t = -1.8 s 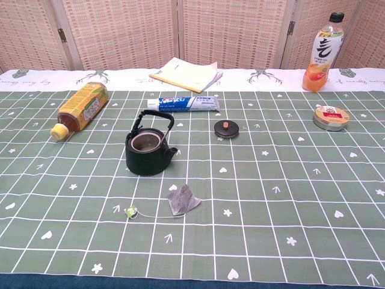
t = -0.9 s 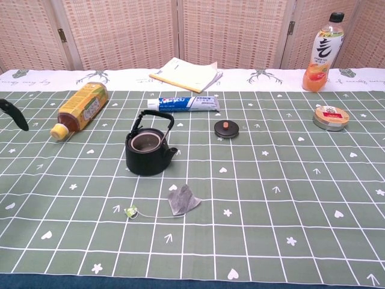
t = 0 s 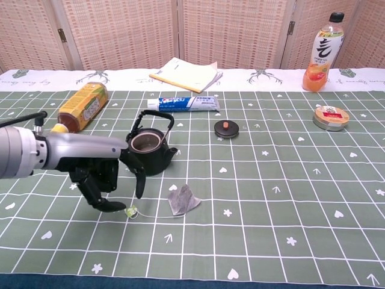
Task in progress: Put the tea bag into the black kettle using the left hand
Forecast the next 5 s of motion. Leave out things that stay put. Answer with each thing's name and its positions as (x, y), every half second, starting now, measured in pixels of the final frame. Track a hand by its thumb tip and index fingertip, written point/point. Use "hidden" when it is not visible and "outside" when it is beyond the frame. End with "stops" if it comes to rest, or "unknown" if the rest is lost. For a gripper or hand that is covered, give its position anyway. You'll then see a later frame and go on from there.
gray pyramid tea bag: (182, 200) (182, 200) (182, 200) (182, 200) (182, 200) (182, 200) (182, 200) (182, 200) (180, 200) (169, 197) (165, 190)
left robot hand: (125, 207)/(138, 197) (132, 211)/(143, 202) (135, 219)/(145, 211) (130, 218)/(139, 211) (127, 218)/(130, 212) (124, 216)/(122, 211) (120, 213)/(118, 210) (116, 209)/(115, 206) (112, 177)/(113, 174) (118, 143)/(118, 139) (131, 119)/(130, 115)

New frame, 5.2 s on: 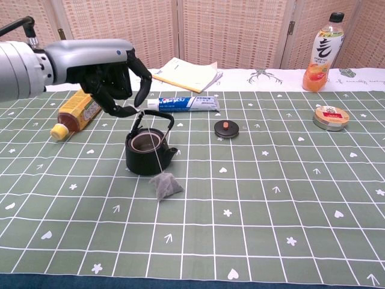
gray pyramid tea bag: (165, 185) (167, 149) (159, 126) (146, 140) stops
left robot hand: (137, 110)/(137, 106) (144, 67)/(143, 62) (140, 51)/(139, 47) (130, 74)/(129, 70) (112, 105)/(112, 102) (84, 129)/(85, 126) (75, 142)/(112, 86) (79, 141)/(117, 81) (101, 172)/(139, 120) (109, 175)/(141, 131) (114, 182)/(147, 139)

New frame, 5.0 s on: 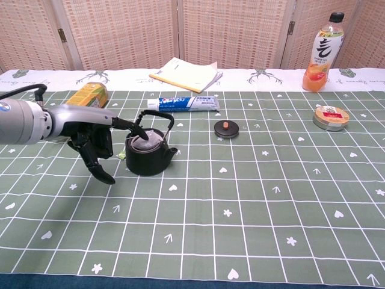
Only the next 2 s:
left robot hand: (114, 182)/(147, 139) (120, 191)/(152, 149) (122, 194)/(152, 150) (122, 175)/(159, 133) (60, 112)/(103, 55)

